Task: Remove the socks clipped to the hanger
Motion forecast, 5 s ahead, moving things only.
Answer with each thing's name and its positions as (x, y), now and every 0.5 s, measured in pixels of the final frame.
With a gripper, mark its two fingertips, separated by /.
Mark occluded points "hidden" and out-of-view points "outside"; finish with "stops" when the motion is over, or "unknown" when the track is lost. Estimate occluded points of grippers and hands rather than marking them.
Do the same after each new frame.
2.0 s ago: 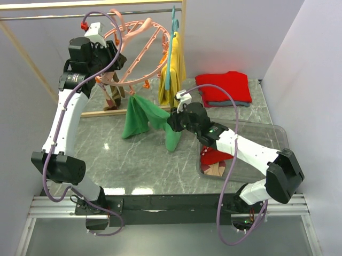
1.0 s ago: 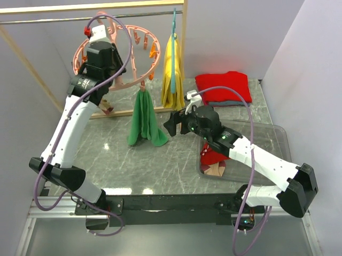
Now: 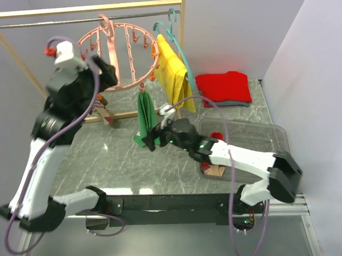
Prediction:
pink round clip hanger: (116, 54) (116, 54) (115, 54) (115, 54) (115, 56) (115, 57) (112, 59) stops
beige sock with purple stripes: (100, 108) (94, 100) (93, 100) (95, 102) (97, 126) (110, 134) (120, 137) (127, 140) (133, 139) (134, 142) (154, 142)
brown striped sock: (92, 100) (87, 93) (86, 93) (86, 93) (93, 95) (93, 100) (93, 106) (102, 115) (108, 120) (108, 118) (110, 118)
plain brown sock: (96, 91) (95, 79) (92, 83) (92, 82) (90, 87) (84, 91) (81, 99) (85, 104) (103, 117) (103, 116) (104, 114)
green cloth: (148, 120) (149, 117) (148, 117) (148, 116) (152, 114) (155, 111) (156, 108) stops
robot's left gripper: (91, 74)/(113, 67) (68, 100)/(89, 95) (62, 108)/(84, 103) (64, 110)/(86, 105) (74, 111)/(95, 107) (79, 112)/(100, 108) (87, 111)/(107, 108) (108, 110)/(126, 108) (116, 103)/(129, 99) (118, 99)/(127, 96) (118, 96)/(121, 95)
robot's right gripper: (141, 139)/(156, 128) (105, 137)/(119, 126) (98, 126)/(109, 119) (100, 116)/(100, 116) (99, 137)/(99, 137) (111, 148)/(111, 148) (126, 150)/(126, 150) (132, 156)/(132, 156) (139, 159)/(139, 159) (139, 159)/(139, 159) (143, 161)/(143, 161)

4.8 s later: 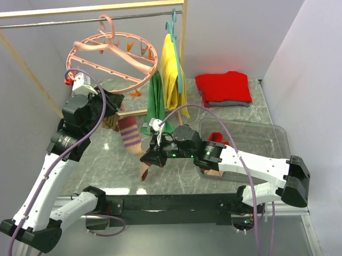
pink round clip hanger: (112, 60) (113, 61) (116, 61) (118, 61) (119, 61) (120, 61) (120, 61) (120, 62) (118, 59) stops
beige sock with purple stripes: (134, 143) (177, 140) (207, 145) (217, 151) (219, 147) (221, 144) stops
brown striped sock: (108, 117) (113, 118) (114, 120) (114, 120) (115, 119) (115, 120) (118, 119) (116, 120) (117, 123) (120, 126) (124, 128)
robot's left gripper: (119, 97)/(122, 96) (120, 96)/(123, 95) (125, 96)/(128, 95) (126, 96)/(129, 95) (127, 96)/(130, 95) (127, 97)/(130, 96) (128, 97)/(131, 96) (128, 97)/(131, 96) (126, 99)/(133, 97) (117, 110)/(130, 108) (100, 112)/(113, 108)
robot's right gripper: (140, 159)/(140, 159) (163, 152)/(163, 152) (218, 136)/(218, 136) (217, 142)/(226, 145) (193, 138)/(211, 136) (139, 151)/(152, 140) (119, 144)/(131, 133) (113, 138)/(123, 129) (116, 131)/(116, 131) (123, 134)/(123, 134) (129, 139)/(129, 139)

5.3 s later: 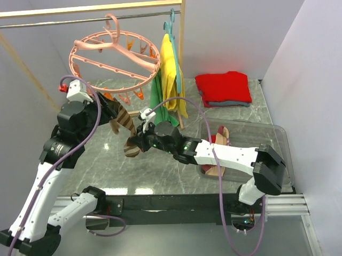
brown striped sock: (126, 129) (129, 127) (133, 132) (160, 148) (212, 137) (218, 143) (221, 147) stops
robot's left gripper: (107, 107)/(118, 103) (110, 100)/(120, 97) (116, 95)/(119, 94) (119, 95)/(121, 94) (122, 96)/(124, 95) (121, 95)/(124, 95) (122, 95)/(124, 95) (121, 96)/(123, 95) (121, 96)/(124, 96) stops
robot's right gripper: (130, 139)/(130, 139) (134, 142)/(134, 142) (136, 143)/(136, 143) (157, 139)/(157, 139) (218, 131)/(218, 131) (229, 141)/(229, 141) (216, 140)/(231, 145) (193, 134)/(211, 134) (140, 147)/(154, 136) (122, 139)/(134, 129) (114, 133)/(124, 125)

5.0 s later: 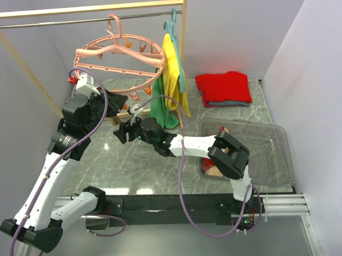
plain brown sock: (113, 116) (115, 118) (116, 123) (121, 128) (129, 134) (134, 133) (135, 134) (140, 135) (170, 136) (200, 137) (223, 139)
green cloth: (161, 104) (161, 104) (160, 101) (160, 98) (161, 96) stops
robot's left gripper: (124, 98)/(126, 97) (125, 98)/(127, 97) (120, 102)/(131, 99) (104, 108)/(119, 106) (98, 110)/(113, 106) (113, 101)/(120, 99) (121, 100)/(131, 96) (123, 98)/(129, 96) stops
robot's right gripper: (113, 132)/(123, 125) (113, 124)/(118, 120) (117, 130)/(117, 130) (122, 141)/(122, 141) (135, 150)/(135, 150) (139, 152)/(139, 152) (140, 152)/(140, 152) (141, 152)/(141, 152) (147, 154)/(147, 154) (197, 133)/(197, 133) (236, 135)/(236, 135)

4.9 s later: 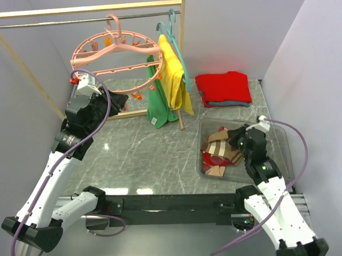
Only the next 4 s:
plain brown sock: (222, 138) (222, 141) (221, 144) (223, 147) stops
robot's left gripper: (124, 97)/(126, 96) (124, 97)/(127, 96) (123, 98)/(131, 96) (114, 106)/(131, 103) (127, 120)/(137, 125) (147, 140)/(150, 146) (145, 157)/(143, 164) (146, 158)/(145, 159) (145, 157)/(144, 159)
robot's right gripper: (230, 131)/(230, 131) (223, 147)/(223, 147) (218, 139)/(230, 148) (220, 129)/(235, 136) (181, 138)/(197, 137) (171, 157)/(184, 153) (187, 163)/(194, 161) (191, 161)/(198, 162) (191, 161)/(198, 162)

